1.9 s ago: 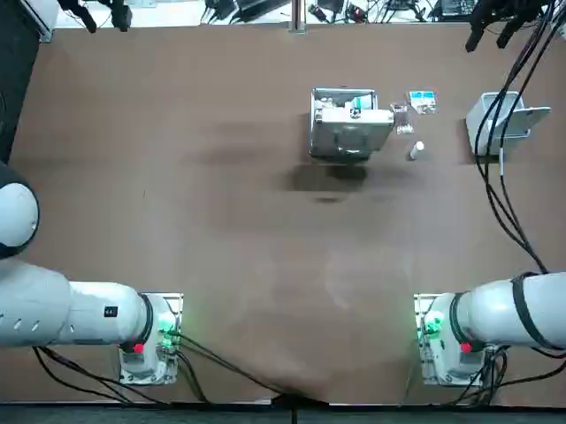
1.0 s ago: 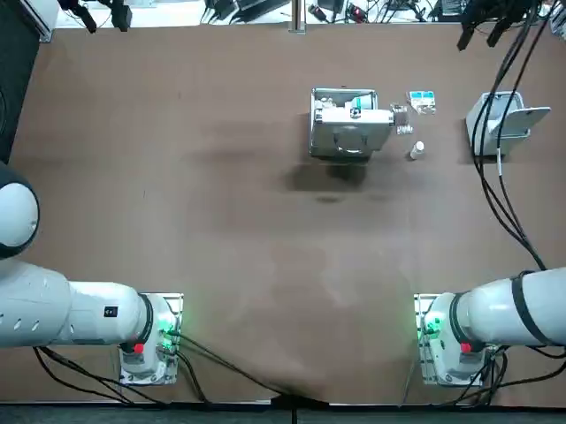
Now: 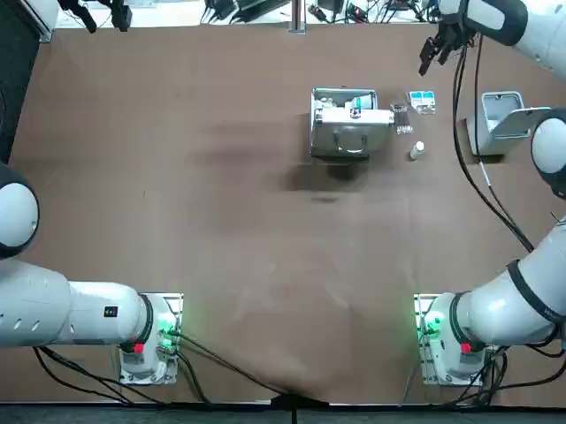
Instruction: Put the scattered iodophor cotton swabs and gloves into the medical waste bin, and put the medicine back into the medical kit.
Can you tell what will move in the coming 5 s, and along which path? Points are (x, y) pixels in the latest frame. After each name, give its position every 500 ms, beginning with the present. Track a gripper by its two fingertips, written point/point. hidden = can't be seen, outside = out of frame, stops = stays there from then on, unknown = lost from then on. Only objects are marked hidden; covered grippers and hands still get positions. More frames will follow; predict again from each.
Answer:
blue and white packet: (423, 102) (423, 102) (423, 102) (423, 102) (423, 102) (423, 102) (422, 102) (422, 101) (423, 100) (437, 88) (463, 76)
right gripper: (422, 73)/(441, 63) (417, 83)/(431, 70) (411, 91)/(423, 77) (408, 98)/(418, 83) (407, 103)/(416, 88) (407, 106)/(415, 91) (406, 107)/(414, 92) (407, 107)/(413, 95) (409, 103)/(414, 94) (422, 87)/(427, 80) (447, 72)/(451, 66)

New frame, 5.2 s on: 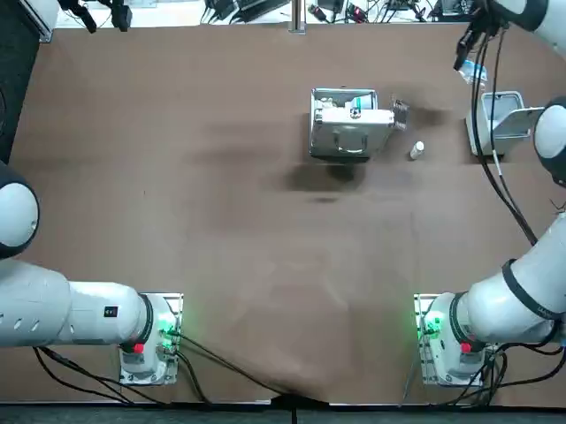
blue and white packet: (473, 73) (507, 90) (508, 104) hidden hidden hidden hidden hidden hidden hidden hidden
right gripper: (456, 69)/(461, 63) (490, 81)/(494, 76) (494, 100)/(500, 94) (493, 96)/(504, 87) (474, 82)/(487, 71) (432, 76)/(445, 64) (397, 80)/(411, 67) (394, 90)/(406, 77) (394, 99)/(405, 87) (395, 105)/(403, 94) (396, 108)/(402, 100)

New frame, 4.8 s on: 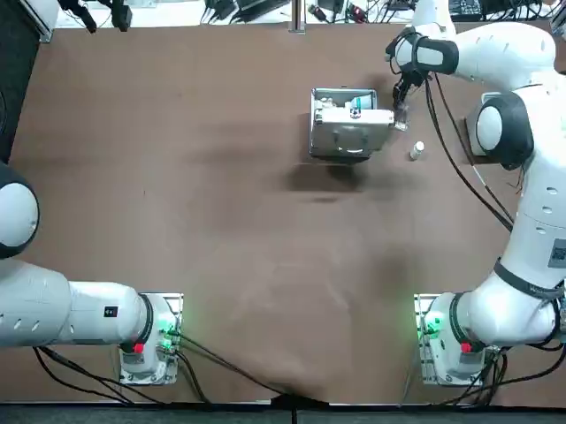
clear cotton swab packet: (401, 117) (401, 116) (406, 113) (433, 96) (474, 87) (503, 98) hidden hidden hidden hidden hidden
right gripper: (395, 109)/(402, 99) (397, 107)/(402, 102) (403, 102)/(407, 98) (429, 81)/(433, 79) (471, 69)/(476, 67) (501, 81)/(506, 79) (501, 85)/(512, 79) (501, 88)/(517, 79) (473, 100)/(490, 91) (444, 111)/(463, 104) (422, 127)/(444, 121)

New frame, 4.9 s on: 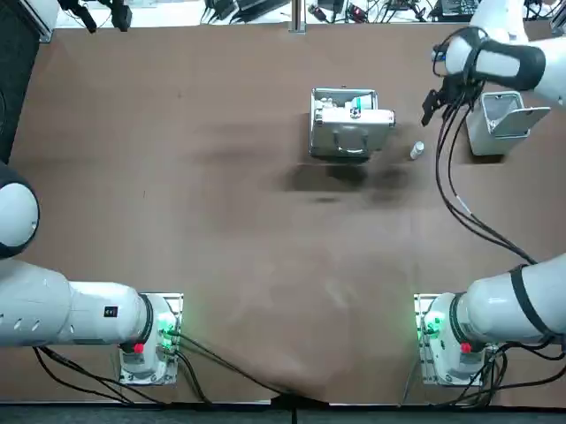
small white medicine bottle: (417, 150) (417, 150) (417, 150) (417, 150) (417, 150) (417, 148) (421, 127) (403, 81) (373, 79) (353, 88) (348, 98)
right gripper: (424, 124)/(445, 117) (416, 139)/(437, 136) (409, 146)/(429, 145) (409, 150)/(427, 148) (411, 151)/(425, 149) (412, 149)/(424, 148) (417, 127)/(428, 125) (398, 80)/(410, 79) (367, 77)/(380, 77) (348, 86)/(360, 86) (343, 96)/(355, 96)

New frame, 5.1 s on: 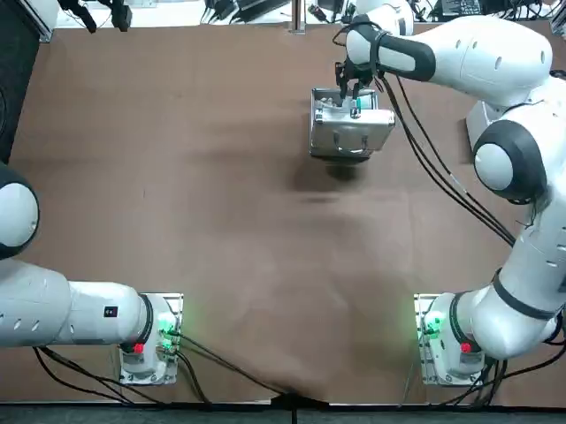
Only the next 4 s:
right gripper: (342, 98)/(355, 98) (341, 101)/(354, 101) (339, 102)/(351, 102) (337, 97)/(355, 97) (344, 77)/(367, 80) (361, 56)/(385, 60) (406, 30)/(434, 30) (451, 21)/(482, 18) (463, 29)/(495, 25)

